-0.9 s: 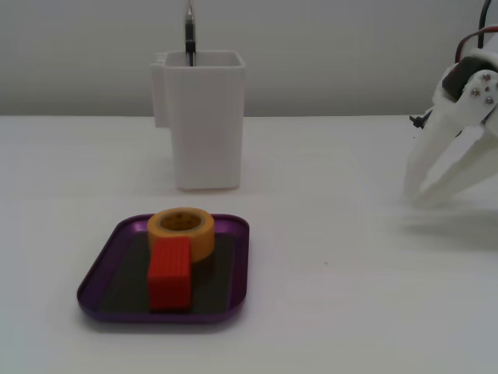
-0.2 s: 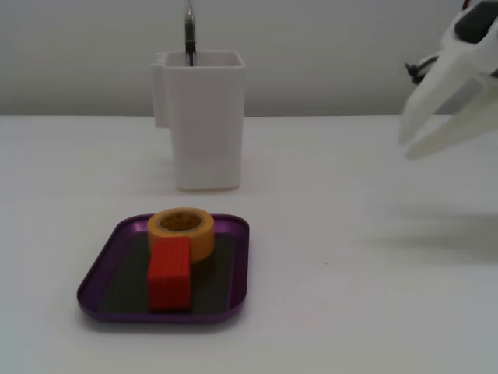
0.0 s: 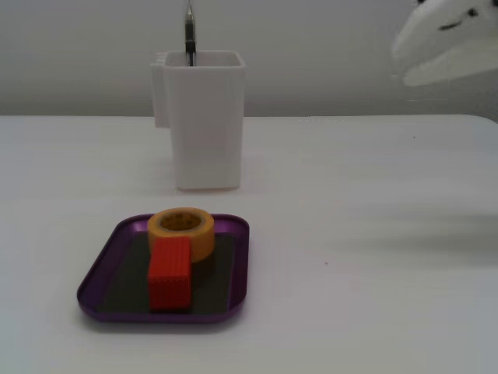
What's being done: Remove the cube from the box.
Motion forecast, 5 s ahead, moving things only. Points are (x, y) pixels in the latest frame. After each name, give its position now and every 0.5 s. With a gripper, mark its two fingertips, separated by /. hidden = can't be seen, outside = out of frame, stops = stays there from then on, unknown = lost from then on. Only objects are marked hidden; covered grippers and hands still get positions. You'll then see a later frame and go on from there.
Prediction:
red block: (170, 273) (170, 273) (170, 273) (159, 273) (157, 273) (159, 273) (170, 194) (231, 198) (303, 226) (358, 250) (358, 252)
white robot gripper: (395, 57)/(405, 81) (255, 93)/(319, 119) (131, 243)/(205, 260) (122, 252)/(190, 268) (121, 253)/(186, 269) (130, 267)/(187, 282) (142, 199)/(192, 211) (202, 206)/(252, 212) (274, 237)/(326, 236) (328, 262)/(382, 257) (322, 235)/(386, 237)

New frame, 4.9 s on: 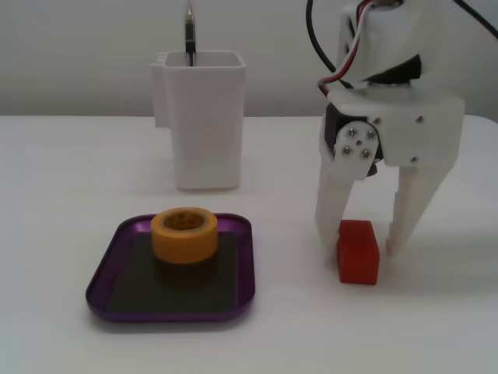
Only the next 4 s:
white robot gripper: (329, 257)/(392, 256) (295, 149)/(362, 158) (343, 131)/(398, 155) (391, 113)/(435, 152) (406, 148)/(437, 176) (421, 183)/(439, 201) (433, 210)/(440, 221) stops

